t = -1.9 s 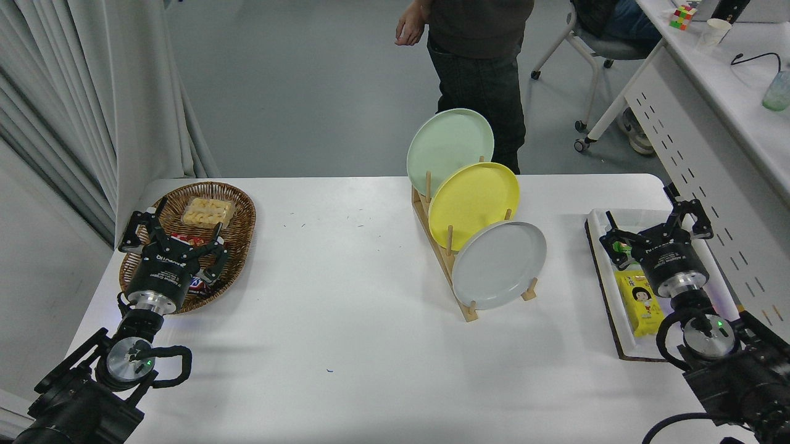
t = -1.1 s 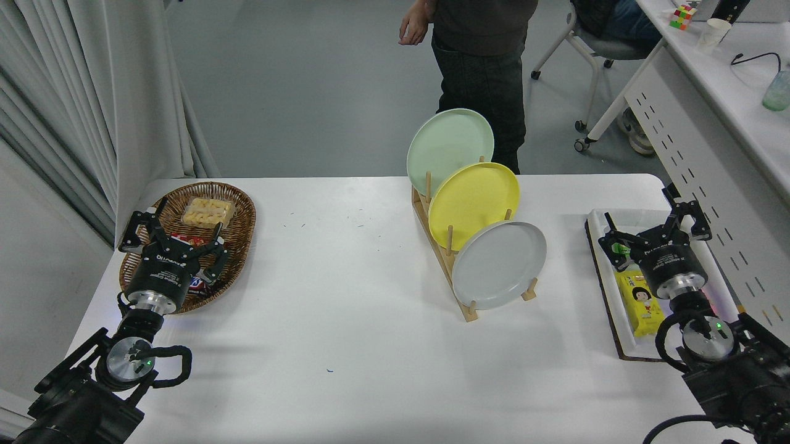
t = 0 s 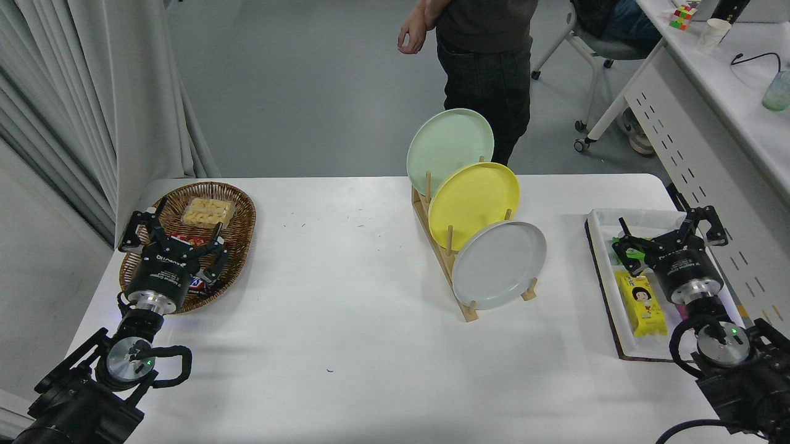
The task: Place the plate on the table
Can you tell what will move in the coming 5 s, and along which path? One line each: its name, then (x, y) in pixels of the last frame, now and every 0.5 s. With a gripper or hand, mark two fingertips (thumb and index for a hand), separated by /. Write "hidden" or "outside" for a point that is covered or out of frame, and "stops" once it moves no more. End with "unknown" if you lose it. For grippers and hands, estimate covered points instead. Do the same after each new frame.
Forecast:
robot's right gripper: (681, 194)/(626, 216) (679, 189)/(624, 212) (689, 166)/(634, 193) (679, 159)/(633, 197) (644, 155)/(619, 205) (635, 170)/(620, 223) (615, 170)/(607, 225) (593, 179)/(593, 235) (568, 189)/(580, 243) (554, 192)/(570, 244) (517, 181)/(534, 232)

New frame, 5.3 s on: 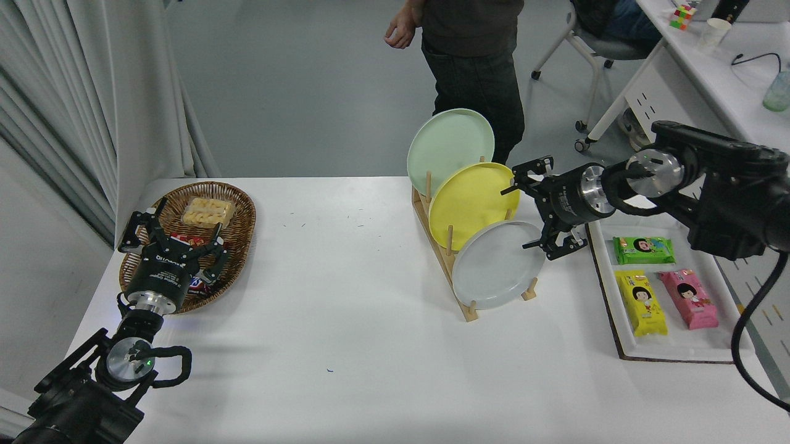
robot's right gripper: (502, 198)/(520, 247) (491, 228)/(514, 278) (489, 216)/(509, 268) (494, 214)/(510, 266) (499, 169)/(503, 223) (511, 174)/(517, 225) (498, 181)/(504, 231) (488, 179)/(496, 229) (501, 191)/(508, 241) (505, 198)/(511, 243) (500, 193)/(505, 233)

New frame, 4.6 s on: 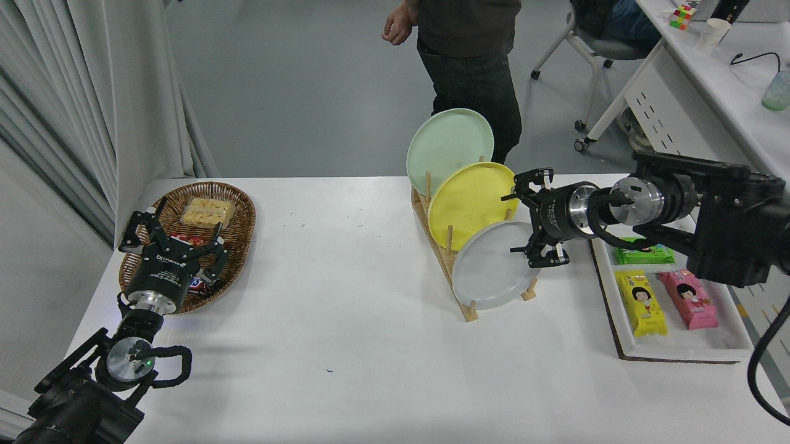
robot's right gripper: (505, 199)/(511, 243) (499, 193)/(504, 232) (498, 200)/(502, 227) (498, 205)/(500, 226) (499, 213)/(502, 234) (503, 211)/(505, 230) (508, 211)/(509, 226) (506, 213)/(508, 227) (505, 214)/(507, 224) stops

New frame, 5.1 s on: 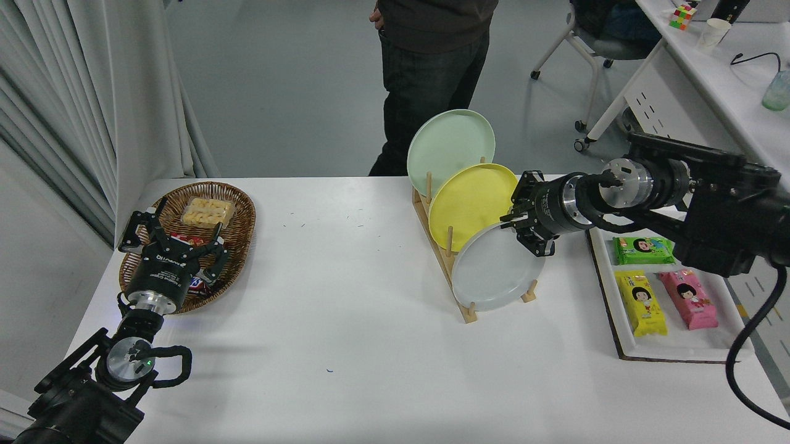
grey plate: (499, 266) (497, 263) (499, 259) (501, 261) (494, 257) (483, 245) (470, 223) (452, 168) (437, 121) (419, 115) (381, 160)
human hand: (372, 19)/(377, 27) outside outside outside outside outside (388, 15)/(391, 25) (373, 28)/(377, 36) (361, 30)/(364, 38) (351, 31)/(354, 38) outside
robot's right gripper: (503, 218)/(504, 222) (502, 212)/(502, 216) (500, 208)/(501, 209) (499, 207)/(499, 207) (494, 202)/(494, 202) (478, 188)/(478, 188) (469, 168)/(469, 168) (455, 101)/(455, 101) outside (433, 22)/(433, 22) (384, 71)/(384, 71)

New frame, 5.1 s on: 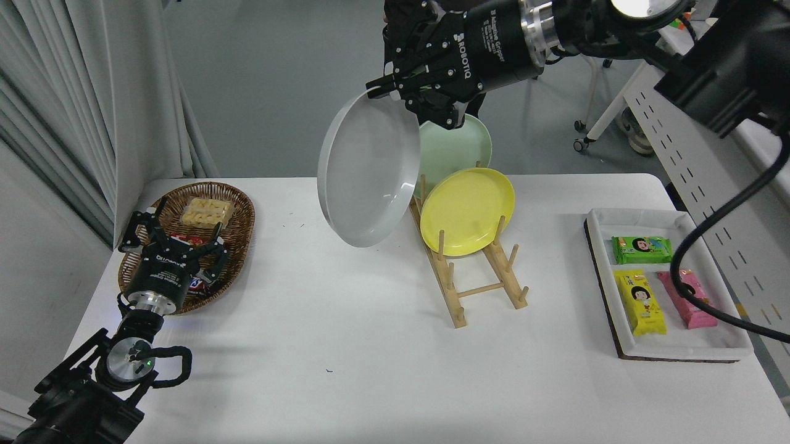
grey plate: (369, 169) (324, 221) (298, 236) (305, 227) (311, 232) (311, 261) (350, 263) (371, 289) (400, 335) (422, 352) (430, 366)
robot's right gripper: (367, 83)/(367, 83) (314, 140)/(314, 140) (291, 158)/(291, 158) (305, 150)/(305, 150) (311, 159)/(311, 159) (306, 186)/(306, 186) (345, 198)/(345, 198) (362, 225)/(362, 225) (383, 274)/(383, 274) (409, 293)/(409, 293) (402, 312)/(402, 312)

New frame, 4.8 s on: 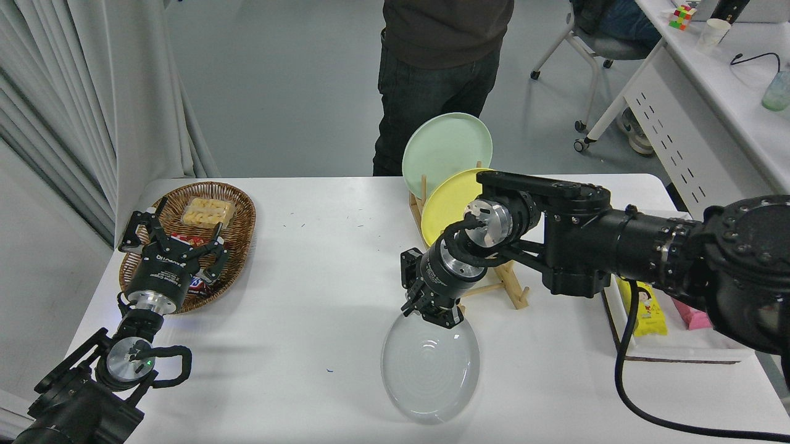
grey plate: (430, 365) (430, 368) (417, 368) (405, 364) (402, 361) (414, 373) (426, 380) (425, 375) (410, 385) (403, 389) (404, 390)
robot's right gripper: (404, 308)/(404, 308) (406, 311)/(406, 311) (394, 302)/(394, 302) (394, 310)/(394, 310) (401, 299)/(401, 299) (414, 318)/(414, 318) (425, 328)/(425, 328) (429, 318)/(429, 318) (418, 329)/(418, 329) (418, 337)/(418, 337) (424, 337)/(424, 337)

